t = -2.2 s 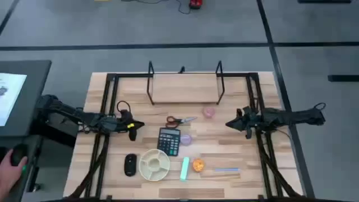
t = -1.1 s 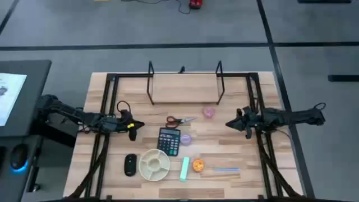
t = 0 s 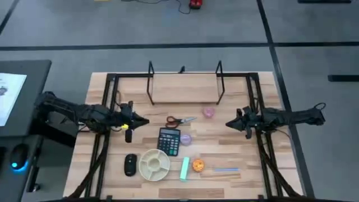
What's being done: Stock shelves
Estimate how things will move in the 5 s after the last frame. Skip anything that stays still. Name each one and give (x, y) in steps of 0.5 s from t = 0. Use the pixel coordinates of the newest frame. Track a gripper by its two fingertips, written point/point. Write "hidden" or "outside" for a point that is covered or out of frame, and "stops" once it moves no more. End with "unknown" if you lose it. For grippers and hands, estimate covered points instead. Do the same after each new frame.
round cream desk organizer: (154, 165) (154, 165) (154, 165) (158, 163) (172, 139) (180, 99) (173, 86) (171, 88) (168, 91) (165, 93) (165, 93)
left gripper: (149, 122)/(149, 121) (142, 144)/(148, 138) (148, 153)/(152, 149) (156, 155)/(159, 153) (167, 132)/(170, 129) (173, 96)/(175, 93) (168, 84)/(170, 82) (166, 86)/(169, 83) (164, 86)/(167, 83) (161, 80)/(167, 74) (161, 79)/(168, 74)

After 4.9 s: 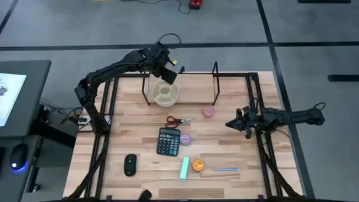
round cream desk organizer: (165, 93) (165, 93) (165, 93) (165, 93) (160, 91) (158, 89) (158, 89) (158, 89) hidden (158, 89) (158, 89)
left gripper: (161, 76)/(168, 70) (158, 87)/(166, 82) (158, 89)/(163, 86) (159, 89)/(162, 87) (157, 88)/(159, 85) (155, 83)/(160, 80) (158, 80)/(165, 76) (161, 91)/(168, 86) (156, 115)/(160, 109) (150, 136)/(153, 128) (151, 141)/(152, 135)
right gripper: (225, 125)/(225, 124) (225, 125)/(225, 124) (225, 125)/(225, 124) (225, 125)/(225, 124) (225, 125)/(225, 124) (225, 125)/(225, 124) (225, 124)/(225, 123) (225, 123)/(225, 122) (226, 120)/(226, 119) (220, 117)/(220, 116) (201, 119)/(201, 117)

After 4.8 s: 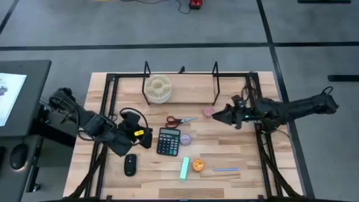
black calculator: (168, 141) (168, 141) (168, 141) (168, 141) (166, 142) (177, 126) (188, 95) (191, 91) (193, 88) (196, 86) (197, 85)
left gripper: (150, 144)/(152, 136) (152, 136)/(152, 134) (149, 137)/(149, 136) (147, 139)/(147, 138) (146, 139)/(146, 138) (146, 139)/(146, 138) (146, 138)/(146, 137) (147, 136)/(147, 135) (147, 134)/(147, 133) stops
right gripper: (212, 117)/(212, 115) (185, 122)/(184, 120) (179, 128)/(178, 123) (174, 134)/(172, 126) (172, 133)/(171, 129) (183, 116)/(182, 113) (196, 88)/(195, 84) (197, 85)/(196, 81) (200, 81)/(199, 78) (201, 79)/(200, 76) (202, 79)/(201, 75)

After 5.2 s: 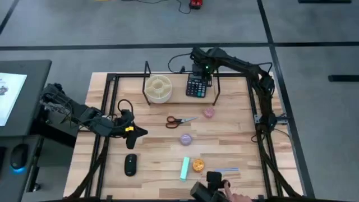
black calculator: (197, 85) (197, 85) (194, 88) (187, 91) (186, 91) (186, 91) (183, 92) stops
left gripper: (148, 132)/(148, 131) (148, 132)/(148, 131) (148, 134)/(148, 133) (148, 135)/(148, 134) (148, 135)/(148, 134) (148, 135)/(148, 134) (148, 135)/(148, 134) (147, 132)/(147, 131) (145, 127)/(145, 126) (139, 120)/(139, 119) (139, 120)/(139, 118)
right gripper: (202, 80)/(201, 75) (201, 82)/(200, 76) (197, 88)/(196, 82) (192, 95)/(191, 89) (194, 93)/(193, 90) (195, 96)/(194, 93) (194, 97)/(193, 95) (190, 95)/(189, 93) (184, 99)/(183, 97) (168, 122)/(167, 119) (162, 109)/(161, 107)

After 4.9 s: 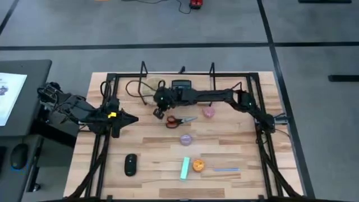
left gripper: (139, 120)/(139, 118) (139, 120)/(139, 118) (139, 120)/(139, 118) (139, 120)/(139, 119) (144, 125)/(144, 124) (146, 133)/(146, 132) stops
right gripper: (163, 110)/(162, 108) (160, 105)/(159, 103) (162, 101)/(161, 99) (186, 115)/(185, 112) (202, 153)/(201, 143) (193, 149)/(192, 136) (187, 142)/(186, 131) (186, 143)/(186, 134) (191, 111)/(190, 101) (194, 97)/(193, 87) (196, 96)/(196, 86)

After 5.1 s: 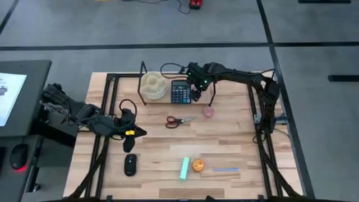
small round orange container: (198, 165) (198, 165) (198, 165) (198, 165) (198, 165) (198, 165) hidden hidden hidden (187, 130) (185, 95)
right gripper: (197, 95)/(196, 86) (196, 97)/(196, 88) (195, 99)/(195, 89) (195, 100)/(195, 89) (195, 98)/(194, 85) (192, 135)/(188, 122) (195, 152)/(192, 138) (199, 169)/(196, 154) (195, 157)/(193, 144) (189, 138)/(188, 128) (186, 100)/(185, 90)

